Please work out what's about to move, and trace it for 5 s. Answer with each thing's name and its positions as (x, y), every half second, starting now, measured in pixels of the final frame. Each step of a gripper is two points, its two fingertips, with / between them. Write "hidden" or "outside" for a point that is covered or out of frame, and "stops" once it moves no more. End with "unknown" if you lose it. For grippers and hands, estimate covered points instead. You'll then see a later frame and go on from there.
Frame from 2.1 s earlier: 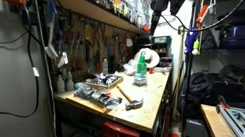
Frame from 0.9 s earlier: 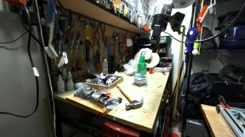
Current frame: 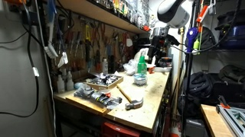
gripper: (156, 65)/(150, 65) (156, 67)/(149, 66) (155, 70)/(145, 70) (154, 71)/(143, 71) (153, 72)/(142, 72) (151, 71)/(140, 72) (150, 73)/(141, 73) (148, 73)/(141, 74) (146, 74)/(141, 74) (146, 75)/(141, 75) (144, 76)/(142, 76)

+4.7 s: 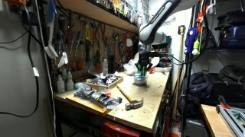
small translucent blue cup: (140, 78) (140, 77) (140, 75) (139, 73) (137, 70) (134, 67) (133, 69) (132, 76) (131, 83) (128, 84) (127, 83)
gripper: (144, 76)/(142, 76) (144, 75)/(143, 75) (145, 72)/(143, 72) (143, 70)/(141, 69) (142, 67)/(141, 67) (140, 64)/(139, 63) (139, 66)/(138, 65) (138, 73)/(137, 72) (136, 79)/(135, 79) (133, 81)/(132, 80) (131, 80)/(130, 79)

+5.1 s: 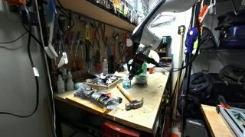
gripper: (131, 80)/(130, 79) (133, 80)/(128, 78) (137, 77)/(127, 74) (142, 71)/(132, 68) (146, 72)/(138, 71) (143, 73)/(139, 73) (144, 76)/(140, 76) (143, 77)/(141, 77) (143, 78)/(140, 78) stops

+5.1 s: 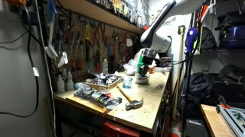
round metal tin: (142, 79) (143, 78) (144, 77) (145, 75) (146, 71) (146, 68) (146, 67) (148, 68) (147, 68) (144, 73) (142, 79)
gripper: (142, 79)/(140, 80) (141, 79)/(140, 80) (141, 79)/(141, 79) (142, 74)/(142, 74) (143, 69)/(142, 69) (142, 66)/(142, 66) (143, 65)/(142, 65) (144, 65)/(143, 65) (143, 65)/(143, 65) (138, 72)/(137, 72) (136, 78)/(136, 78)

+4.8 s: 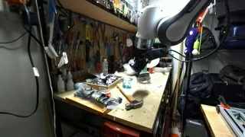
round metal tin: (143, 77) (141, 81) (141, 84) (142, 85) (140, 86) (137, 87) (134, 88) stops
gripper: (137, 76)/(137, 76) (134, 80)/(134, 80) (135, 83)/(135, 83) (136, 84)/(135, 84) (134, 84)/(133, 84) (130, 84)/(130, 84) (129, 85)/(126, 85) (128, 76)/(119, 78) (138, 78)/(130, 81) (145, 73)/(138, 76) (150, 57)/(145, 59)

